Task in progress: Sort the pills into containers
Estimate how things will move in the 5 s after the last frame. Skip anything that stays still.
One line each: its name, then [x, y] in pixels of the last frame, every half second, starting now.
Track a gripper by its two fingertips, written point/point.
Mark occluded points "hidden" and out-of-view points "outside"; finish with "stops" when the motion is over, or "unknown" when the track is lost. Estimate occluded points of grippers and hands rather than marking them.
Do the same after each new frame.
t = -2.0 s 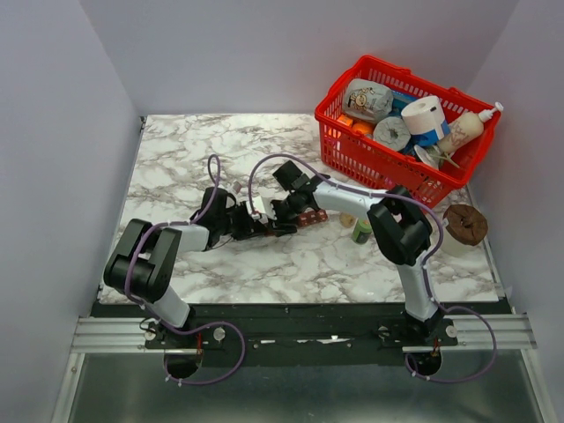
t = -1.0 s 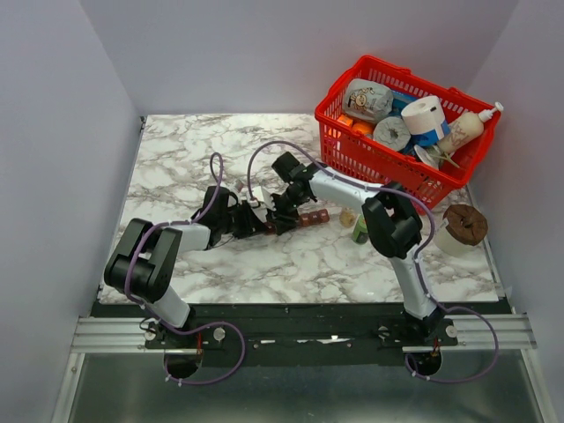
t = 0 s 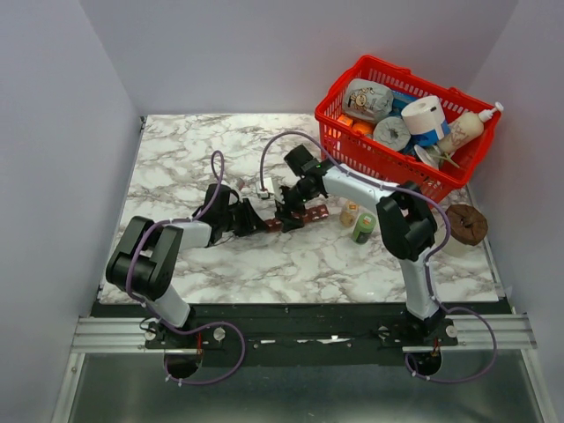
robot's left gripper: [265, 228]/[268, 227] [266, 228]/[268, 227] [266, 227]/[269, 226] [266, 227]/[269, 226] [266, 227]/[269, 226] [265, 227]/[269, 226] [251, 223]/[264, 217] [210, 188]/[236, 190] [204, 202]/[232, 208] [216, 202]/[241, 213] [238, 210]/[259, 227]
robot's right gripper: [282, 232]/[278, 212] [280, 235]/[275, 213] [279, 229]/[276, 209] [276, 220]/[274, 201] [272, 208]/[272, 192] [273, 209]/[274, 191] [291, 200]/[294, 174] [336, 211]/[348, 190] [347, 216]/[359, 200] [348, 216]/[357, 203] [346, 214]/[352, 204]

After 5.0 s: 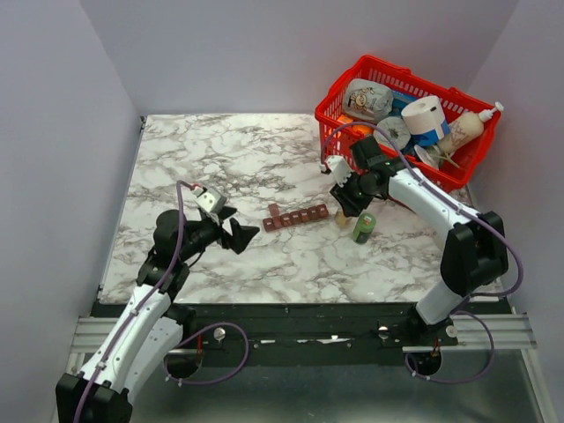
clear bottle of yellow pills: [345, 213] [316, 219] [310, 223] [308, 224] [305, 225] [305, 227] [302, 232] [295, 235] [282, 230] stops
small orange bottle cap: hidden [329, 210] [324, 214] hidden hidden hidden hidden [305, 228] [294, 220] hidden [291, 219]
robot's left gripper: [238, 210]/[259, 227] [284, 215]/[298, 245] [304, 211]/[318, 240] [308, 219]/[316, 235] [306, 221]/[315, 237] [305, 221]/[314, 237] [303, 232]/[310, 249] [293, 233]/[300, 250] [282, 226]/[292, 242] [281, 224]/[291, 239] [286, 231]/[293, 247]
robot's right gripper: [346, 214]/[352, 204] [329, 218]/[330, 205] [318, 228]/[319, 215] [318, 226]/[318, 214] [309, 223]/[310, 211] [311, 223]/[311, 211] [312, 237]/[306, 224] [310, 248]/[297, 216] [293, 226]/[301, 205] [287, 224]/[294, 217] [295, 233]/[293, 221]

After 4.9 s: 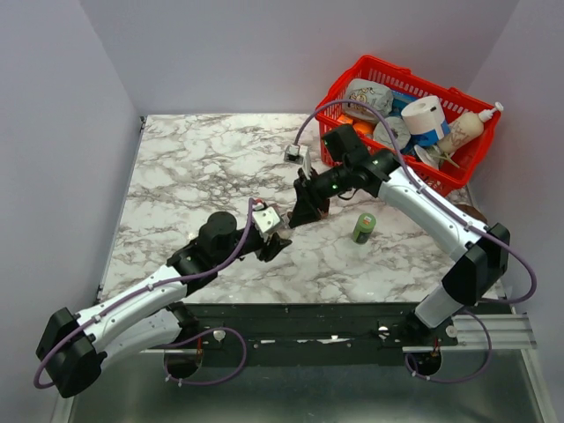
small orange bottle cap: [291, 219] hidden hidden hidden [294, 224] [298, 229] [293, 224] hidden [292, 221] stops
robot's left gripper: [283, 226]/[292, 241] [289, 241]/[294, 258] [284, 237]/[291, 253] [282, 232]/[290, 247] [285, 232]/[292, 248] [288, 235]/[295, 252] [284, 232]/[291, 249] [281, 228]/[290, 244] [281, 227]/[290, 243] [283, 233]/[290, 250] [282, 234]/[290, 250]
robot's right gripper: [290, 225]/[292, 217] [302, 247]/[289, 222] [287, 237]/[290, 214] [283, 234]/[290, 224] [290, 233]/[289, 222] [298, 247]/[283, 218] [291, 231]/[291, 207] [286, 227]/[293, 217] [287, 227]/[288, 219] [296, 242]/[284, 216] [290, 237]/[287, 213]

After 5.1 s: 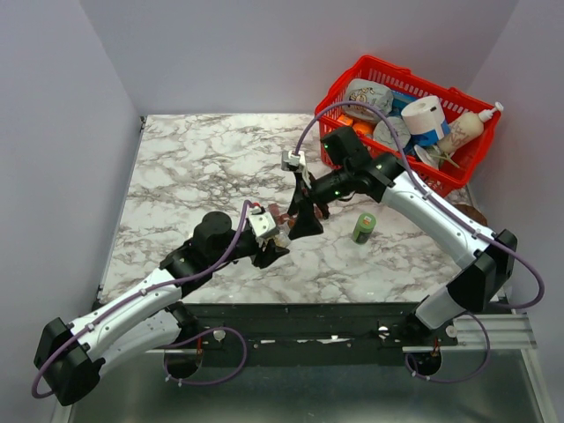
clear bottle of yellow pills: [281, 236] [281, 236] [284, 237] [285, 237] [274, 242] [258, 225] [249, 187] [245, 155] [243, 161] [247, 206] [250, 215]
small orange bottle cap: [292, 226] hidden hidden [298, 226] [306, 210] hidden hidden [332, 240] stops
robot's left gripper: [282, 234]/[290, 250] [282, 234]/[290, 250] [284, 233]/[291, 250] [284, 237]/[291, 254] [276, 241]/[283, 258] [266, 223]/[276, 239] [238, 160]/[250, 172] [252, 137]/[243, 149] [247, 159]/[258, 163] [248, 213]/[258, 222] [253, 214]/[260, 228]
robot's right gripper: [289, 237]/[288, 215] [287, 233]/[289, 226] [292, 235]/[289, 223] [297, 235]/[289, 222] [319, 234]/[317, 222] [328, 247]/[332, 233] [324, 243]/[331, 218] [320, 235]/[326, 208] [321, 233]/[327, 206] [322, 230]/[329, 204] [327, 228]/[332, 202]

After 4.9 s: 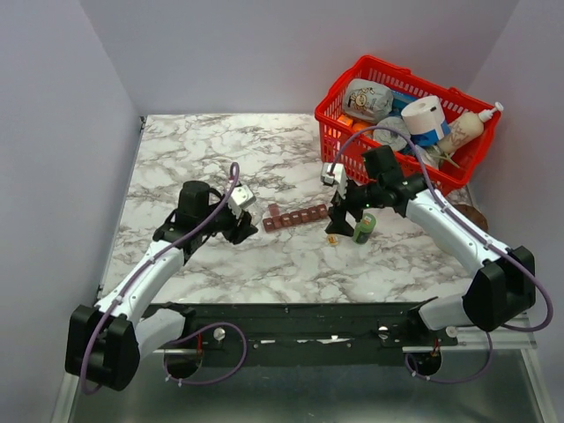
clear bottle of yellow pills: [247, 214] [261, 217] [264, 218] hidden hidden hidden hidden hidden hidden hidden hidden
robot's left gripper: [250, 215]/[258, 229] [257, 217]/[262, 232] [259, 219]/[263, 234] [258, 222]/[262, 237] [258, 222]/[262, 236] stops
robot's right gripper: [326, 230]/[332, 203] [332, 220]/[338, 194] [335, 218]/[341, 194] [336, 218]/[342, 194] stops

